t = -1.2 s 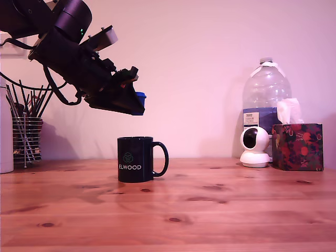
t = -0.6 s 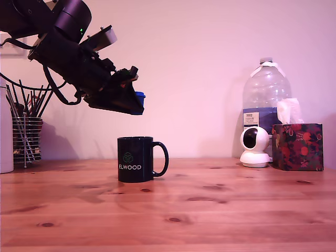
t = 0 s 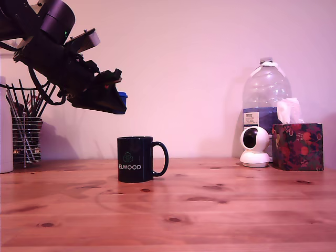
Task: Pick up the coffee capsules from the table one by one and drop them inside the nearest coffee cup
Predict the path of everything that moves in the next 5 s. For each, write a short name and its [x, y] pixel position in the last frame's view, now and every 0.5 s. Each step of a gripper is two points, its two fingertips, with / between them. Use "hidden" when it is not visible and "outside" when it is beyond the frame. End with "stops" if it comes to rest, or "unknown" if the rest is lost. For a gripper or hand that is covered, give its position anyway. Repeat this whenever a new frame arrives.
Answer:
blue coffee capsule: [118, 101] [123, 106] [130, 113] [135, 122] [136, 128] hidden hidden hidden hidden hidden hidden
gripper: [118, 111]/[125, 110] [122, 98]/[130, 97] [128, 125]/[136, 124] [135, 137]/[143, 136] [134, 138]/[142, 137] [132, 139]/[140, 138] [127, 140]/[145, 137] [130, 131]/[139, 130] [119, 83]/[119, 83] [76, 80]/[76, 80] [39, 80]/[39, 80]

